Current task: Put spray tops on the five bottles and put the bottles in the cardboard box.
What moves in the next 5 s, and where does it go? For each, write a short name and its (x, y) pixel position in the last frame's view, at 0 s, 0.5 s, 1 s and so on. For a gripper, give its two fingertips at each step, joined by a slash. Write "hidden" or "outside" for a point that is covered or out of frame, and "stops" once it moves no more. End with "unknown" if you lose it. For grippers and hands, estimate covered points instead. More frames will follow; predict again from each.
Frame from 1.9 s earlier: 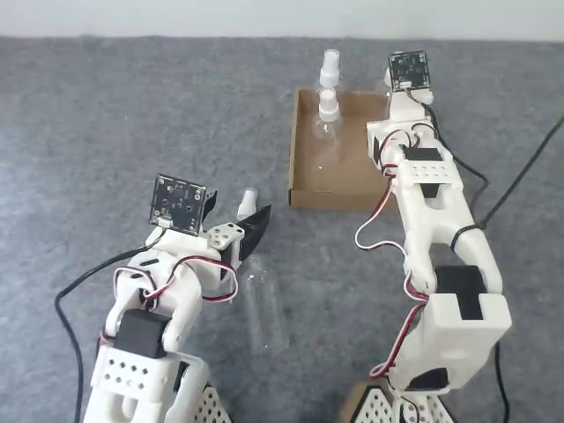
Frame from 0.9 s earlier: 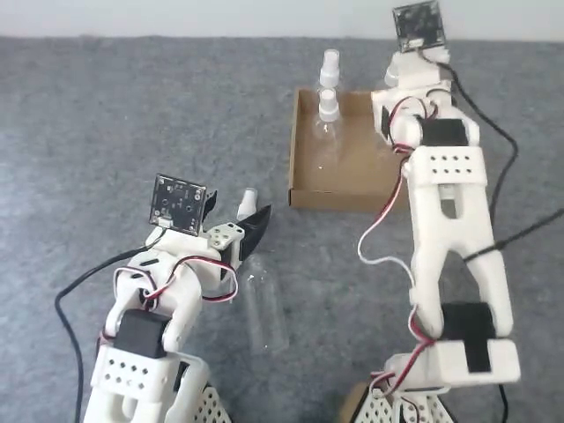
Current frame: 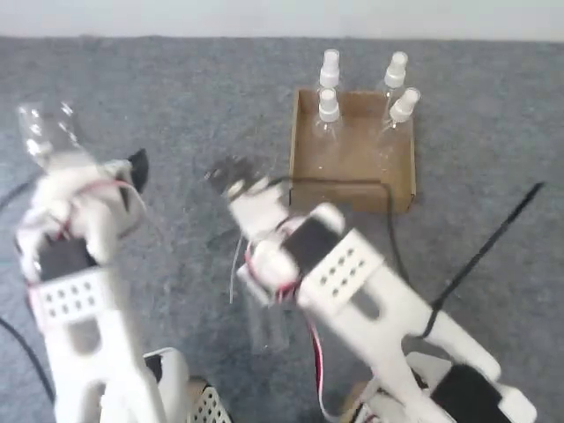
clear plastic bottle: (265, 306) (265, 306) (265, 306) (265, 306) (289, 284) hidden hidden hidden hidden hidden (511, 256)
white spray top with tube: (242, 231) (242, 231) (242, 231) (242, 231) (242, 231) (242, 231) (242, 231) (242, 231) (234, 230) (216, 233) (197, 242)
left gripper: (86, 160)/(144, 149) (48, 167)/(96, 150) (48, 167)/(96, 150) (48, 167)/(96, 150) (55, 172)/(103, 156) (152, 177)/(198, 174) (214, 185)/(256, 189) (228, 195)/(260, 199) (235, 199)/(255, 203) (223, 197)/(239, 200) (200, 201)/(217, 204)
right gripper: (247, 278)/(287, 252) (227, 313)/(267, 286) (235, 311)/(277, 286) (248, 306)/(280, 293) (271, 275)/(301, 263) (406, 244)/(436, 243) (490, 229)/(521, 237) (493, 238)/(523, 247) (491, 241)/(521, 249) (488, 243)/(518, 252) (490, 238)/(519, 247)

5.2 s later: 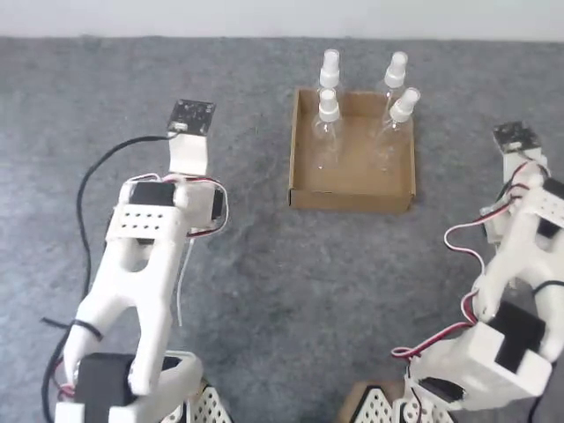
clear plastic bottle: (511, 256) hidden hidden (464, 192) hidden hidden hidden (234, 256) (238, 253) (252, 242) (253, 242)
white spray top with tube: (189, 248) (189, 247) (189, 247) (184, 238) (160, 204) (144, 144) (153, 142) (171, 148) (218, 182) (241, 204) (242, 209)
left gripper: (191, 205)/(208, 208) (191, 205)/(208, 208) (191, 204)/(208, 207) (183, 189)/(201, 191) (148, 135)/(175, 135) (113, 87)/(142, 81) (122, 84)/(150, 78) (142, 90)/(168, 84) (197, 131)/(221, 129) (223, 159)/(245, 161) (224, 166)/(245, 169)
right gripper: (493, 234)/(522, 242) (486, 235)/(516, 244) (479, 237)/(509, 245) (452, 167)/(484, 170) (285, 217)/(313, 194) (209, 259)/(238, 229) (210, 259)/(236, 226) (211, 259)/(235, 223) (214, 258)/(239, 219) (225, 248)/(251, 206) (226, 250)/(253, 207)

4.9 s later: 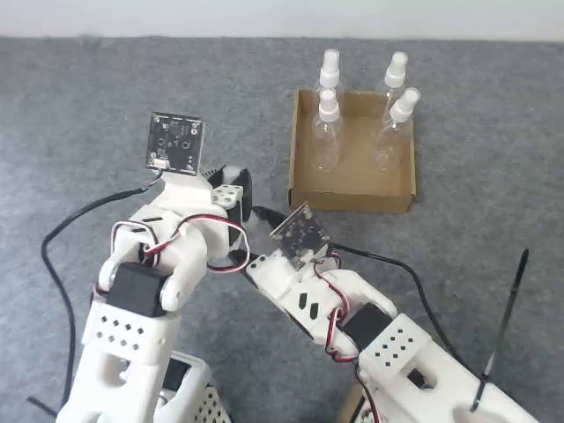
clear plastic bottle: (253, 242) (253, 240) (261, 229) (264, 219) (265, 208) (267, 197) (296, 180) (325, 163) (340, 155) (336, 159) (332, 163)
white spray top with tube: (242, 209) (239, 207) (248, 186) (254, 171) (258, 157) (263, 144) (293, 132) (324, 121) (341, 117) (338, 125) (335, 132)
left gripper: (225, 166)/(246, 169) (219, 165)/(241, 167) (177, 163)/(212, 160) (182, 171)/(225, 177) (200, 182)/(248, 199) (218, 193)/(271, 222) (208, 191)/(243, 209) (198, 189)/(214, 196) (192, 188)/(198, 189) stops
right gripper: (226, 251)/(253, 208) (228, 246)/(255, 204) (236, 221)/(268, 193) (237, 204)/(274, 181) (237, 189)/(277, 168) (237, 174)/(281, 156) (265, 160)/(310, 147) (293, 147)/(339, 137) (310, 141)/(355, 133) (311, 147)/(354, 138) (311, 152)/(352, 143)

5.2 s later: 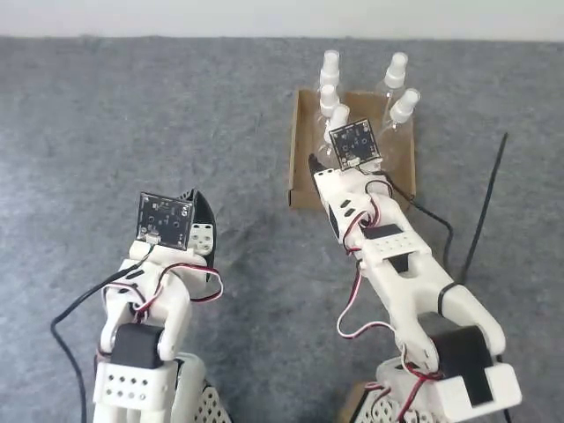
left gripper: (193, 189)/(198, 190) (194, 190)/(198, 191) (194, 189)/(199, 189) (193, 188)/(198, 189) (192, 188)/(197, 189) (191, 188)/(196, 189) (191, 188)/(196, 189) (191, 186)/(196, 186) (182, 194)/(188, 195) (159, 223)/(166, 223) (137, 252)/(144, 252)
right gripper: (311, 154)/(352, 145) (311, 156)/(352, 147) (316, 154)/(360, 146) (316, 154)/(363, 146) (318, 161)/(370, 148) (320, 165)/(378, 147) (325, 174)/(385, 156) (341, 200)/(403, 182) (358, 223)/(412, 207) (362, 251)/(395, 241) (367, 280)/(379, 275)

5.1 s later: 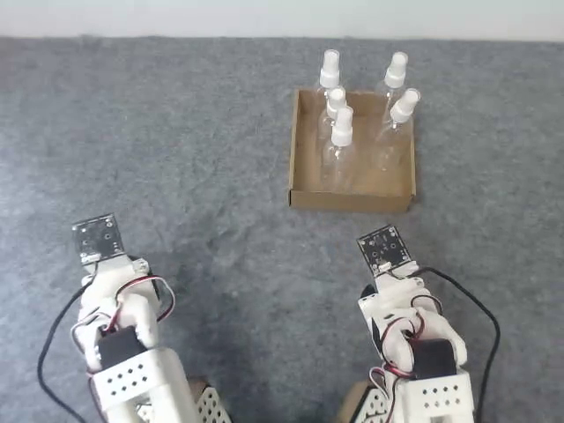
left gripper: (132, 257)/(139, 257) (134, 267)/(140, 267) (137, 281)/(143, 280) stops
right gripper: (368, 286)/(375, 282) (368, 286)/(375, 282) (368, 286)/(375, 282) (383, 284)/(390, 281) (389, 283)/(396, 281) stops

